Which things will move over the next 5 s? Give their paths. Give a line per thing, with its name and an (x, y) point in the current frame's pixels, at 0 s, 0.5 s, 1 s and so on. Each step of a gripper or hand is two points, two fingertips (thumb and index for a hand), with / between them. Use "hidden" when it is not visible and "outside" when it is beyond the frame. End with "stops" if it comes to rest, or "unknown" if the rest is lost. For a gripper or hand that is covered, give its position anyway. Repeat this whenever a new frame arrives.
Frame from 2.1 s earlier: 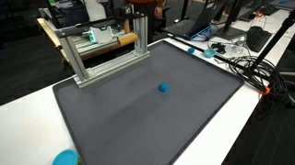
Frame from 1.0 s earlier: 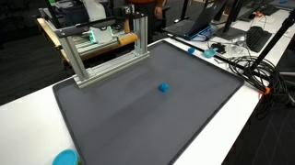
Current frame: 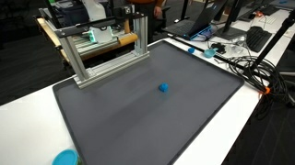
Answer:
human hand: (155, 15)/(158, 17) (156, 15)/(158, 17) (156, 15)/(159, 17) (157, 14)/(159, 17) (165, 11)/(167, 14) (165, 10)/(167, 13) (156, 14)/(158, 17) stops
gripper: outside (113, 1)/(129, 1) (121, 1)/outside (124, 4)/(139, 1) (123, 6)/(139, 3) (123, 6)/(139, 3) (117, 8)/(133, 6) (117, 12)/(132, 9) (118, 13)/(131, 11) (121, 16)/(130, 14) (121, 16)/(129, 14)

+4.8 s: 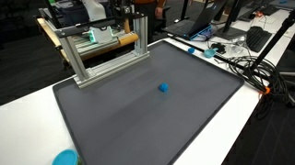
wooden roller with handle: (128, 35) (130, 35) (145, 34) (163, 38) (162, 40) (161, 56) (164, 67) (164, 69) (163, 73) (165, 75) (166, 76)
gripper: (121, 16)/(129, 14) (122, 16)/(129, 14) (139, 13)/(146, 11) (160, 17)/(168, 15) (159, 18)/(167, 17) (156, 35)/(164, 33) (161, 46)/(170, 44) (161, 48)/(170, 46) (159, 55)/(167, 53) (161, 57)/(169, 54) (162, 59)/(170, 56)

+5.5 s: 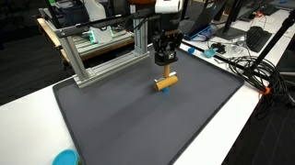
wooden roller with handle: (166, 78) (164, 78) (164, 79) (165, 80) (165, 80) (166, 81) (168, 83) (170, 85) (172, 84) (174, 82) (172, 82)
gripper: (163, 61)/(171, 58) (162, 62)/(170, 60) (162, 63)/(170, 61) (163, 64)/(171, 62) (163, 64)/(171, 62) (163, 64)/(172, 62) (165, 66)/(174, 64) (166, 69)/(175, 66) (168, 72)/(177, 69) (169, 65)/(180, 62) (166, 56)/(174, 53)

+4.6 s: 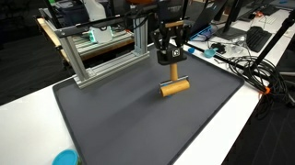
wooden roller with handle: (174, 82) (172, 82) (169, 82) (167, 82) (166, 81) (163, 80) (162, 70) (167, 49) (168, 49) (174, 49) (177, 52)
gripper: (168, 61)/(179, 58) (167, 56)/(175, 53) (166, 61)/(174, 58) (164, 65)/(171, 62) (163, 65)/(171, 62) (161, 64)/(169, 61) (158, 62)/(166, 59) (163, 25)/(170, 22) (174, 20)/(175, 17) (174, 24)/(176, 22) (180, 23)/(176, 21)

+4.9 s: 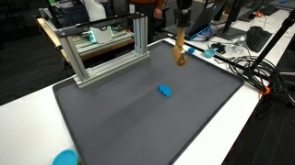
wooden roller with handle: (180, 50) (170, 56) (169, 62) (165, 73) (165, 76) (164, 79) (165, 80) (169, 78) (167, 80) stops
gripper: (183, 22)/(181, 20) (175, 30)/(169, 27) (174, 38)/(167, 34) (172, 54)/(165, 50) (172, 59)/(166, 55) (171, 65)/(165, 60) (172, 65)/(165, 61) (177, 60)/(170, 55) (175, 64)/(168, 59) (174, 67)/(167, 62) (175, 66)/(168, 62)

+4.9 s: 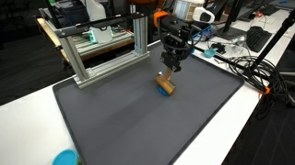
gripper: (175, 66)/(168, 61) (175, 67)/(169, 62) (176, 67)/(169, 62) (176, 67)/(170, 62) (176, 66)/(171, 61) (177, 60)/(171, 55) (174, 64)/(168, 58) (173, 68)/(167, 62) (175, 68)/(170, 63) stops

